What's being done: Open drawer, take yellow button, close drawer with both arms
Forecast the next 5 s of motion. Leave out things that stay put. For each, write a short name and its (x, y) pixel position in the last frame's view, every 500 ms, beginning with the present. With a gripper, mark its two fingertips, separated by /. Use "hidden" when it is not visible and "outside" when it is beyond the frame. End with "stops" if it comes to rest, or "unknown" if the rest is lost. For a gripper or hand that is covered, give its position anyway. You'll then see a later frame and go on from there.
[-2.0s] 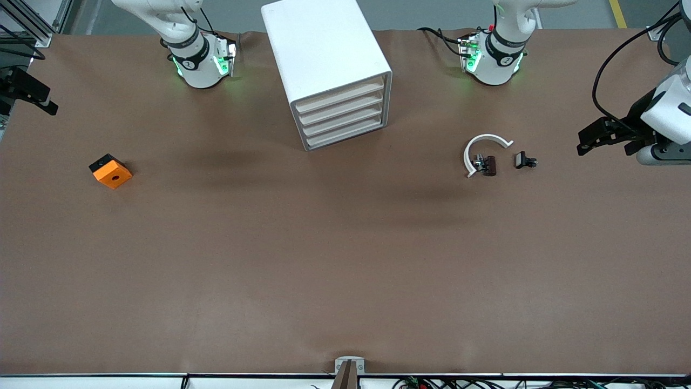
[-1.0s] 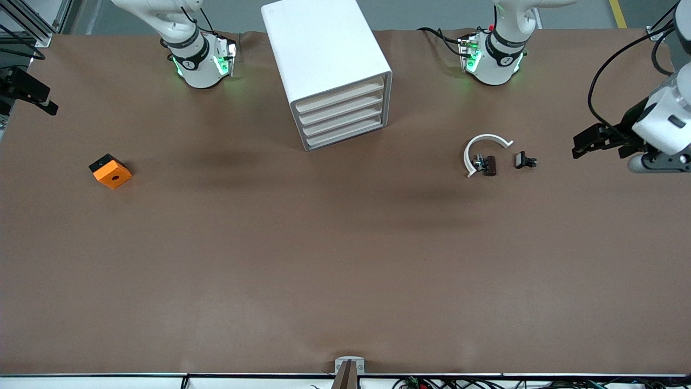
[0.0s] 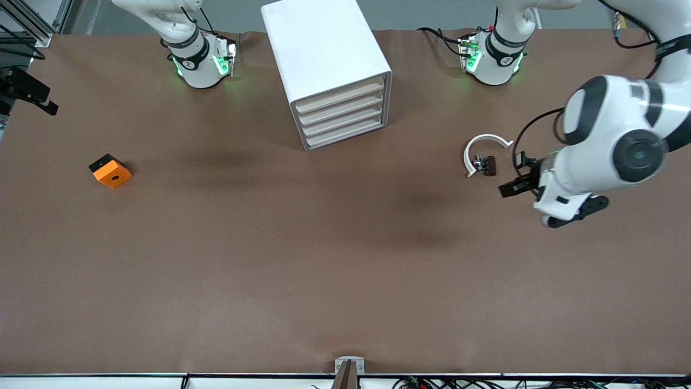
white drawer: (329, 58) (329, 58) (329, 58) (329, 58) (329, 58) (329, 58) (332, 65) (335, 74) (339, 85) (348, 106) (352, 117)
yellow button with black body: hidden hidden hidden hidden hidden hidden hidden hidden (345, 97) (356, 117) (359, 129)
robot's left gripper: (504, 189)/(537, 175) (444, 198)/(465, 171) (413, 188)/(424, 157) (396, 153)/(401, 125) (381, 120)/(384, 99) (371, 99)/(372, 85) (366, 87)/(367, 81) (367, 86)/(367, 83) (376, 103)/(376, 100) (387, 126)/(388, 123) (394, 136)/(394, 132)
robot's right gripper: (8, 112)/(53, 112) (8, 112)/(53, 112) (8, 112)/(53, 112) (8, 112)/(53, 112) (8, 112)/(53, 112) (8, 112)/(54, 112) (8, 112)/(53, 112) (18, 115)/(62, 115) (33, 145)/(74, 147) (49, 139)/(86, 154) (137, 115)/(164, 142)

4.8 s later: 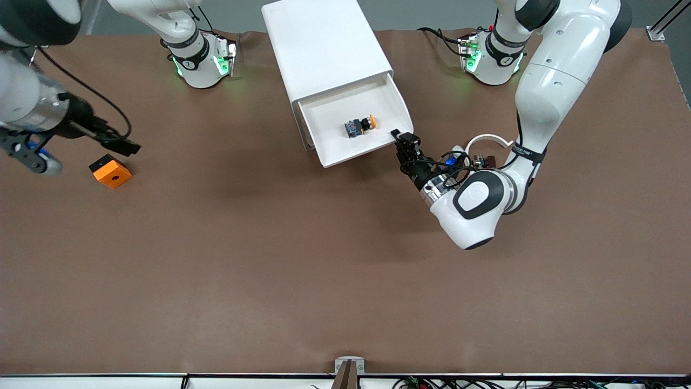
yellow button with black body: (360, 126) (359, 131) (358, 132) (358, 132) (358, 132) (358, 132) (358, 132) (358, 132) (358, 132) (334, 134) (270, 129)
robot's left gripper: (392, 133)/(393, 130) (395, 140)/(396, 131) (396, 157)/(401, 134) (400, 172)/(409, 145) (400, 190)/(415, 161) (392, 207)/(411, 181) (392, 213)/(417, 193) (390, 210)/(420, 196) (393, 212)/(423, 198) (393, 212)/(424, 199) (384, 204)/(415, 192)
robot's right gripper: (101, 127)/(133, 150) (196, 97)/(219, 128) (276, 91)/(293, 122) (318, 107)/(331, 136) (333, 114)/(344, 143) (349, 118)/(359, 145) (351, 116)/(363, 143) (349, 119)/(361, 144) (351, 129)/(356, 140) (336, 132)/(341, 144) (265, 127)/(274, 140)

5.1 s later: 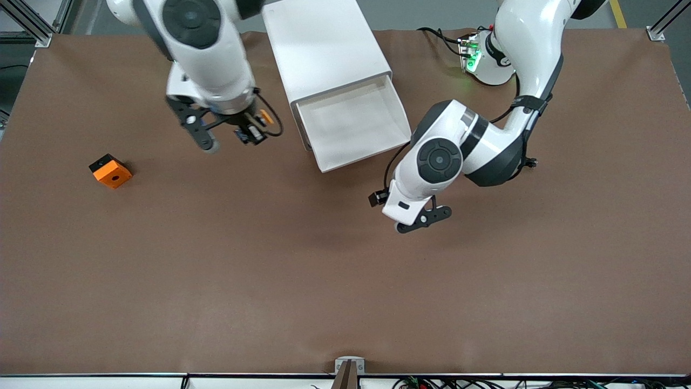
white drawer: (352, 120) (350, 117) (348, 113) (345, 109) (340, 96) (334, 79) (330, 61) stops
yellow button with black body: (254, 128) (203, 140) (153, 152) (106, 164) (103, 184) (105, 191) (107, 196) (116, 205) (134, 214) (142, 217) (144, 217)
robot's left gripper: (380, 201)/(411, 190) (361, 187)/(393, 177) (348, 173)/(379, 163) (338, 162)/(368, 151) (325, 147)/(354, 135) (316, 131)/(343, 118) (309, 119)/(336, 105) (308, 118)/(335, 105) (316, 139)/(342, 122) (361, 185)/(388, 164) (423, 164)/(457, 151)
robot's right gripper: (249, 126)/(259, 139) (200, 136)/(212, 148) (125, 155)/(139, 163) (97, 168)/(111, 174) (95, 193)/(107, 197) (97, 199)/(110, 202) (99, 200)/(111, 204) (109, 212)/(121, 214) (125, 220)/(137, 222) (137, 222)/(147, 223) (136, 222)/(147, 224)

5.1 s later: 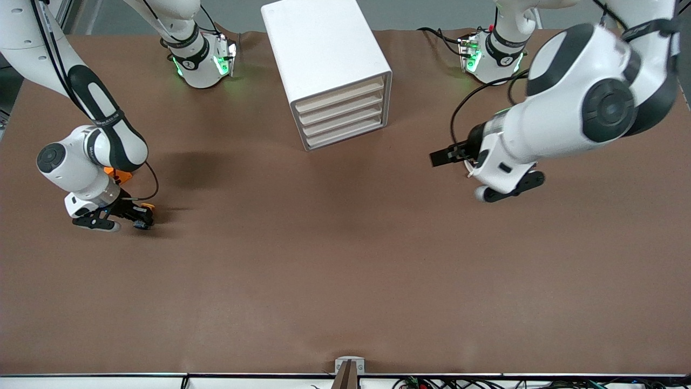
robot's left gripper: (435, 159)/(470, 148) (501, 122)/(540, 120) (546, 123)/(586, 123) (559, 137)/(600, 137) (569, 139)/(613, 139) stops
robot's right gripper: (136, 222)/(147, 224) (130, 225)/(149, 227) (125, 225)/(150, 228) (116, 222)/(143, 225) (78, 198)/(109, 201) (31, 175)/(68, 178) (7, 176)/(48, 180) (3, 173)/(46, 177) outside/(41, 155) outside/(33, 141) outside/(11, 121)

